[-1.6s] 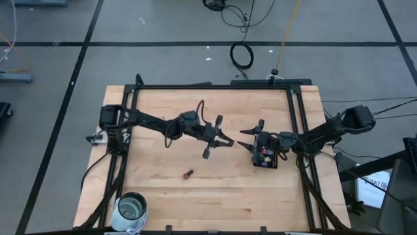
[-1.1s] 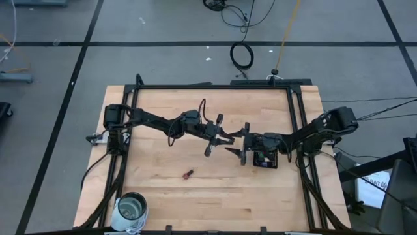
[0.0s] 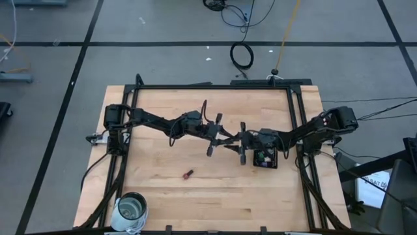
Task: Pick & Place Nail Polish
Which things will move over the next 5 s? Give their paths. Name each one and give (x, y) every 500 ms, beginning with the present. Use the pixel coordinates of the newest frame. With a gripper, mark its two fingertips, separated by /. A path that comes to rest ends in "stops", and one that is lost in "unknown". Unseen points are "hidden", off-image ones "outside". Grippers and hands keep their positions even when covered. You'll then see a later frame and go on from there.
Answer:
dark nail polish bottle: (231, 140) hidden hidden hidden hidden hidden hidden hidden hidden hidden (261, 155)
robot's left gripper: (235, 136)/(234, 140) (235, 124)/(235, 132) (224, 124)/(227, 132) (225, 125)/(228, 132) (209, 144)/(209, 152) (190, 165)/(193, 173) (189, 163)/(193, 169) (190, 170)/(193, 176) (188, 171)/(189, 176) (184, 173)/(185, 177) (202, 168)/(202, 170)
robot's right gripper: (223, 148)/(223, 144) (237, 154)/(237, 150) (260, 156)/(261, 153) (260, 155)/(261, 150) (251, 154)/(252, 148) (250, 154)/(251, 148) (250, 154)/(251, 148) (250, 154)/(251, 148) (249, 154)/(250, 147) (249, 154)/(249, 147) (249, 144)/(251, 138)

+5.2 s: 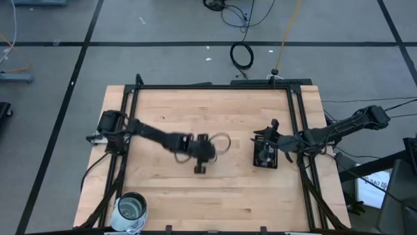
red nail polish bottle: hidden (232, 139) (236, 134) (237, 135) (236, 136) (237, 137) (243, 140) (252, 144) (262, 149) stops
robot's left gripper: (211, 158)/(211, 159) (233, 139)/(232, 141) (239, 135)/(239, 137) (239, 135)/(239, 137) (239, 136)/(239, 138) (240, 137)/(239, 139) (234, 125)/(235, 136) (224, 123)/(226, 134) (221, 121)/(223, 131) (209, 118)/(210, 130) (179, 110)/(182, 121)
robot's right gripper: (250, 138)/(253, 133) (249, 134)/(251, 129) (245, 132)/(247, 127) (230, 141)/(231, 131) (227, 140)/(228, 133) (227, 142)/(227, 138) (241, 143)/(242, 140) (262, 154)/(264, 151) (260, 157)/(265, 149) (264, 163)/(263, 155) (275, 142)/(272, 131)

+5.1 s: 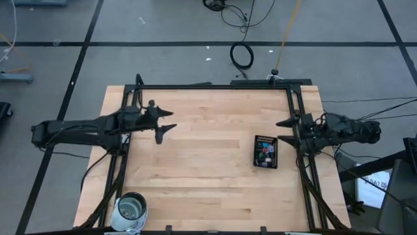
robot's left gripper: (175, 113)/(178, 124) (168, 115)/(172, 123) stops
robot's right gripper: (277, 137)/(275, 126) (278, 130)/(278, 120) (272, 132)/(273, 120) (267, 133)/(268, 122) (262, 137)/(263, 126) stops

